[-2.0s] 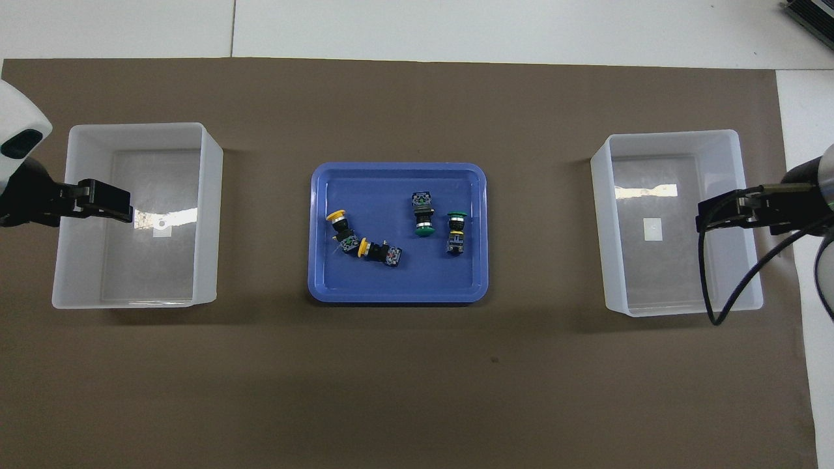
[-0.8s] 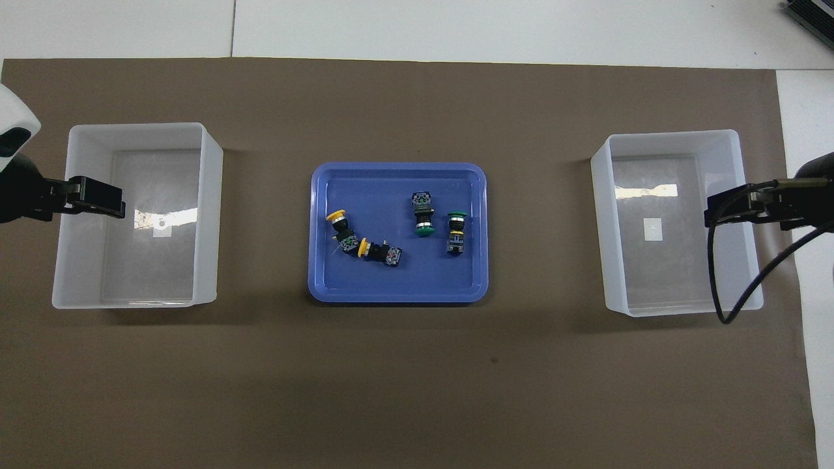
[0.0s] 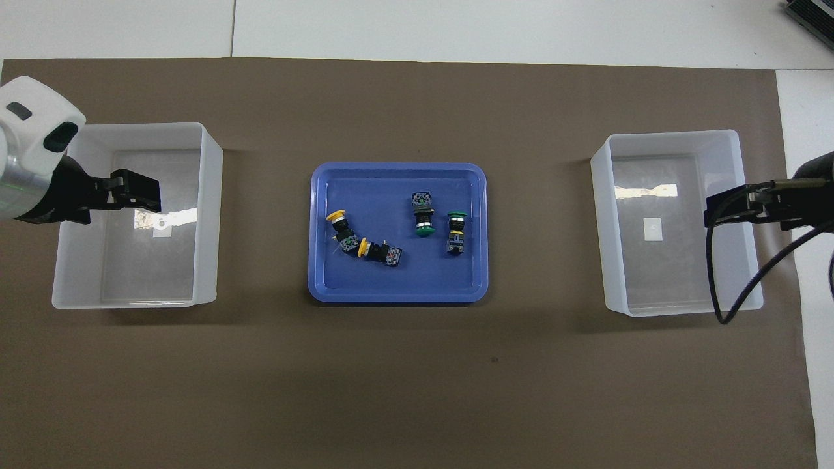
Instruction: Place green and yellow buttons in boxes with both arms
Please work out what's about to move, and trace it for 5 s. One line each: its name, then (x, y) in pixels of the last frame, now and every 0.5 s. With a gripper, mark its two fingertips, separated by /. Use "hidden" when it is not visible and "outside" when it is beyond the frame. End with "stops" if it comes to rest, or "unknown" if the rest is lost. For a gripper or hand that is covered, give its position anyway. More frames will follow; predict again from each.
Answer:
green push button: (456, 233) (456, 233) (456, 233) (456, 233) (456, 233) (456, 233) (456, 233) (456, 233) (456, 233) (457, 221) (542, 203)
robot's left gripper: (153, 203)/(86, 214) (255, 211)/(198, 237) (306, 225)/(261, 264) (322, 221)/(286, 266) (346, 225)/(319, 269) (366, 221)/(344, 263) (373, 214)/(352, 256) (377, 211)/(358, 253) (376, 218)/(359, 255) (374, 224)/(363, 250) (373, 228)/(365, 246)
robot's right gripper: (783, 221)/(711, 219) (785, 221)/(712, 218) (779, 215)/(708, 213) (750, 203)/(681, 201) (631, 191)/(570, 186) (536, 201)/(482, 196) (497, 227)/(449, 224) (483, 244)/(438, 243) (467, 245)/(448, 245) (465, 238)/(449, 237) (536, 219)/(518, 216)

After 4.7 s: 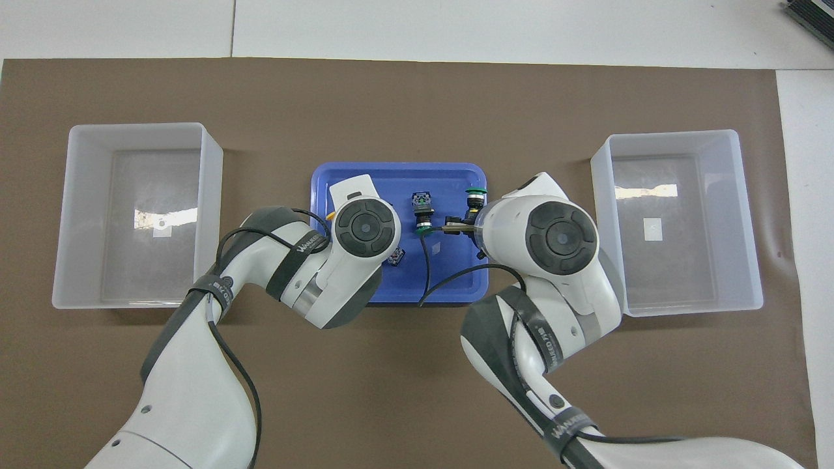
yellow push button: (382, 251) (382, 248) (370, 221) (320, 193) (252, 193) (184, 198) (154, 199) (144, 213) (152, 198) (165, 168) (165, 168)
green push button: (476, 210) (598, 197) (658, 209) (674, 228) (675, 237) (675, 238) hidden hidden hidden (675, 238) (675, 238)
robot's left gripper: (374, 227)/(364, 246) (374, 227)/(365, 245) (368, 203)/(360, 222) (307, 166)/(296, 188) (250, 171)/(233, 190) (189, 173)/(166, 187) (158, 166)/(133, 173) (164, 188)/(140, 192) (154, 196)/(129, 200) (158, 193)/(125, 196) (178, 180)/(146, 188)
robot's right gripper: (482, 227)/(465, 225) (609, 216)/(590, 214) (677, 227)/(659, 226) (691, 246)/(674, 245) (690, 251)/(667, 249) (713, 239)/(665, 236) (689, 209)/(636, 210) (604, 182)/(551, 184) (508, 178)/(457, 180) (456, 199)/(409, 203) (451, 201)/(406, 206)

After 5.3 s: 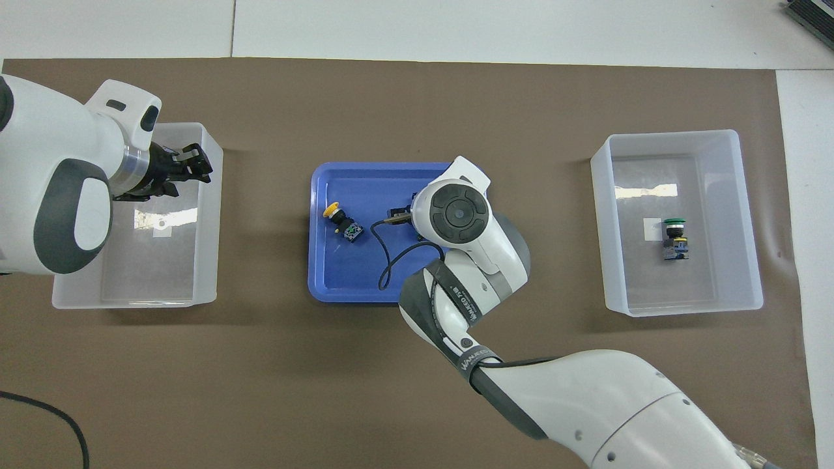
yellow push button: (343, 221) (343, 221) (343, 221) (343, 221) (343, 221) hidden hidden hidden (261, 168) (194, 160) (165, 154)
green push button: hidden hidden hidden hidden (649, 206) (653, 226) (642, 231) stops
robot's left gripper: (204, 174)/(175, 187) (244, 167)/(220, 187) (292, 175)/(272, 197) (339, 200)/(321, 222) (355, 209)/(339, 232) (360, 222)/(344, 244) (359, 226)/(348, 242) (344, 201)/(332, 218) (275, 167)/(259, 184) (213, 174)/(189, 185) (177, 178)/(151, 184)
robot's right gripper: (449, 208)/(406, 213) (435, 211)/(416, 213) (475, 190)/(454, 188) (581, 185)/(559, 183) (662, 207)/(640, 208) (663, 226)/(643, 228) (660, 229)/(629, 232) (690, 201)/(638, 203) (719, 192)/(657, 186) (781, 211)/(711, 201) (779, 216)/(709, 209)

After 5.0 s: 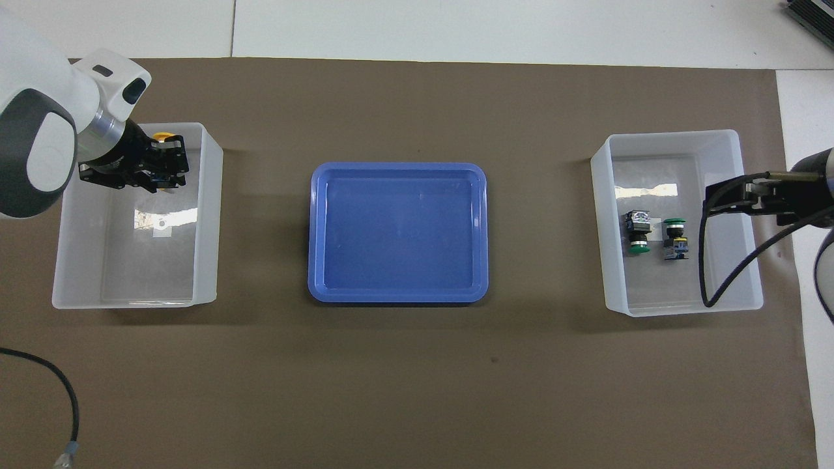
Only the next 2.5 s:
yellow push button: (165, 152) (154, 171) (174, 200) (180, 219) stops
robot's left gripper: (179, 178)/(153, 184) (156, 194)/(131, 196) (146, 198)/(108, 200) (137, 181)/(85, 183) (127, 170)/(64, 171) (107, 198)/(35, 198)

